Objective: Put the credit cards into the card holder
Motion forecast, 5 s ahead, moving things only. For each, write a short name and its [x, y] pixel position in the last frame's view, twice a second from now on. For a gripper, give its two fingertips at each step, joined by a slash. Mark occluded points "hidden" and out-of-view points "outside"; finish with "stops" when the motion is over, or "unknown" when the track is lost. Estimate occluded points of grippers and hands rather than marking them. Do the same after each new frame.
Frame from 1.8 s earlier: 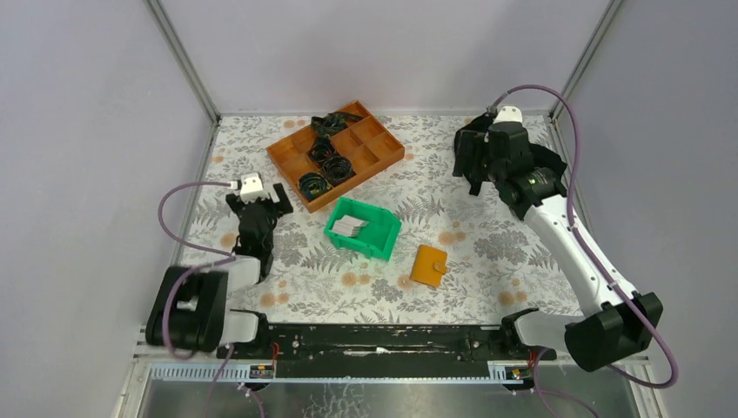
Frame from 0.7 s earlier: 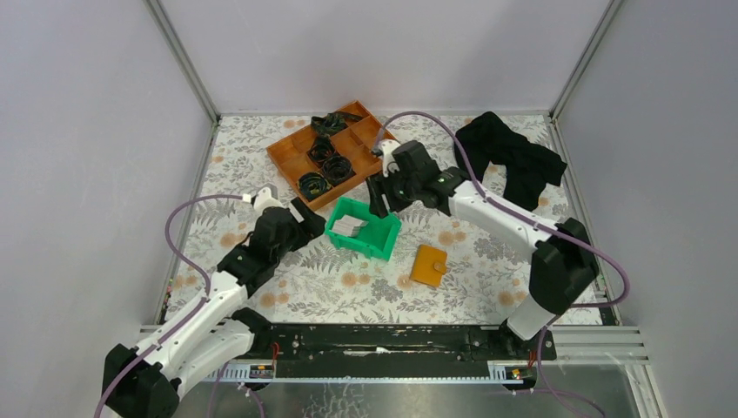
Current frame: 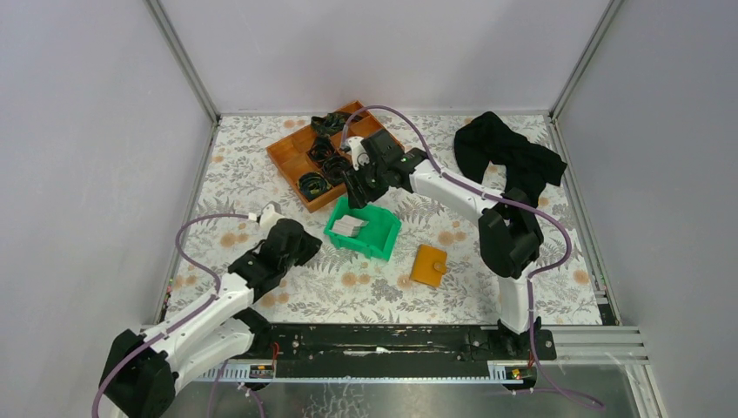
white card with black stripe: [351, 225] [351, 225] [356, 223] [360, 219] stops
green plastic bin: [363, 229] [364, 229] [369, 229] [373, 228] stops
robot's left gripper: [318, 241]/[320, 240] [326, 245]/[328, 244] [330, 234]/[333, 232] [333, 225]/[336, 223] stops
robot's right gripper: [350, 206]/[362, 198] [346, 218]/[356, 210] [346, 220]/[356, 212] [352, 217]/[363, 208] [358, 211]/[364, 207] [359, 211]/[365, 207] [362, 212]/[368, 208] [368, 202]/[372, 199] [365, 206]/[374, 200] [360, 212]/[370, 207] [359, 212]/[365, 209]

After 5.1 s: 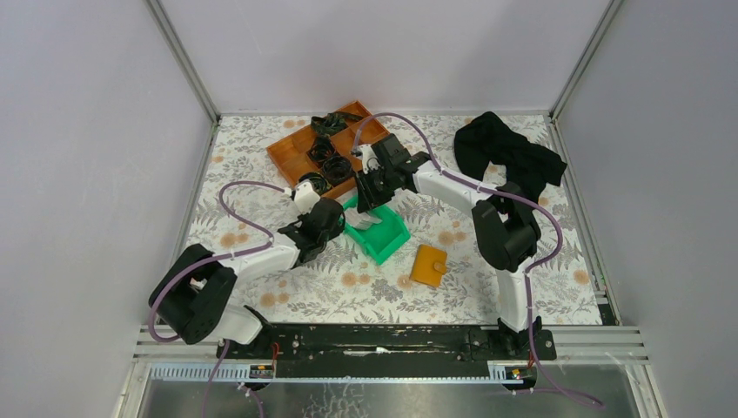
white card with black stripe: [364, 217] [365, 218] [368, 216] [378, 211] [383, 199] [394, 226] [395, 245] [394, 258] [394, 258] [394, 254] [403, 245]
robot's left gripper: [333, 222]/[337, 219] [334, 223]/[338, 221] [334, 223]/[338, 221] [333, 221]/[337, 219] [319, 209]/[331, 202] [356, 211]/[370, 214] [378, 239]/[386, 245] [384, 250]/[389, 257] [392, 256]/[392, 256] [393, 253]/[393, 253] [400, 244]/[400, 244]
robot's right gripper: [359, 211]/[364, 209] [361, 212]/[365, 210] [364, 210]/[367, 209] [380, 203]/[380, 203] [380, 183]/[380, 183] [399, 213]/[399, 213] [402, 242]/[402, 242] [395, 245]/[395, 245] [399, 243]/[399, 243] [401, 232]/[414, 226] [412, 238]/[427, 234]

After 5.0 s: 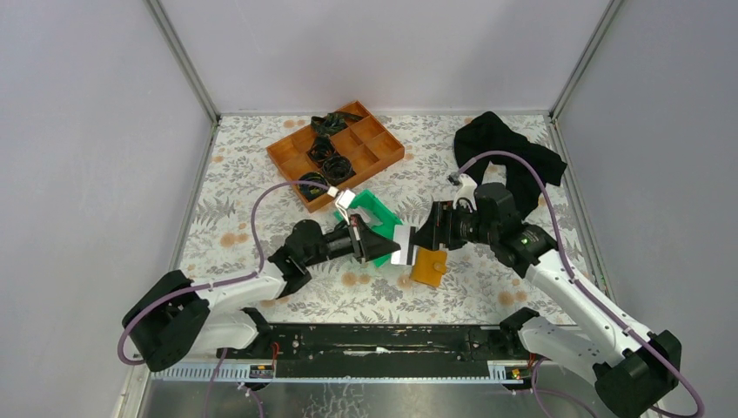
white card with black stripe: [404, 245] [410, 244] [412, 242] [423, 237] [437, 246] [430, 255] [430, 261] hidden hidden hidden hidden
robot's left gripper: [401, 244]/[401, 244] [408, 241]/[408, 241] [409, 241]/[409, 241] [396, 247]/[401, 246] [410, 271]/[415, 272] [399, 276]/[404, 278] [399, 272]/[405, 274] [395, 271]/[401, 273] [394, 269]/[400, 271] stops
robot's right gripper: [412, 239]/[427, 236] [410, 241]/[420, 240] [416, 243]/[416, 243] [426, 238]/[426, 238] [438, 246]/[438, 246] [429, 253]/[429, 253] [432, 258]/[432, 258] [430, 264]/[430, 264] [444, 268]/[444, 268] [438, 266]/[438, 266] [427, 267]/[427, 267]

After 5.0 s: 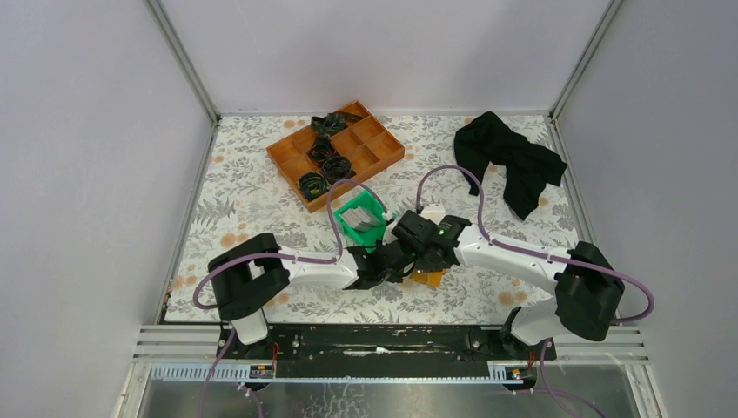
robot's left gripper: [394, 265]/[400, 266] [394, 264]/[401, 266] [397, 263]/[404, 264] [399, 261]/[406, 262] [397, 258]/[403, 259] [395, 258]/[402, 259] [395, 258]/[401, 259] [399, 260]/[405, 262] [403, 262]/[409, 263] [408, 261]/[414, 263] [409, 261]/[415, 263]
robot's right gripper: [427, 267]/[427, 267] [439, 271]/[439, 271] [443, 271]/[443, 271] [428, 268]/[428, 268] [430, 270]/[430, 270] [439, 274]/[439, 274] [447, 276]/[447, 276] [455, 276]/[455, 276] [449, 272]/[449, 272] stops

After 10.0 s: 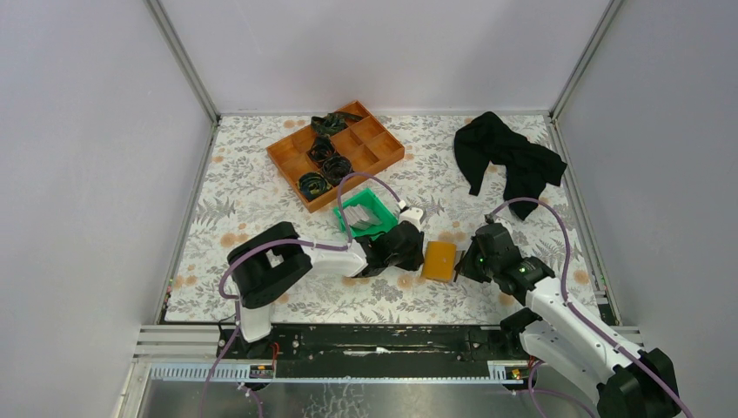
white card with black stripe: [459, 266] [459, 266] [461, 263] [461, 263] [461, 264] [460, 265] [460, 265] [459, 264] [456, 263] [452, 260] [447, 255]
robot's right gripper: [457, 267]/[457, 267] [458, 268]/[458, 268] [460, 262]/[460, 262] [460, 264]/[460, 264] [460, 265]/[460, 265] [459, 267]/[459, 267] [459, 266]/[459, 266] [459, 264]/[459, 264] [455, 266]/[455, 266] [451, 260]/[451, 260] [444, 256]/[444, 256]

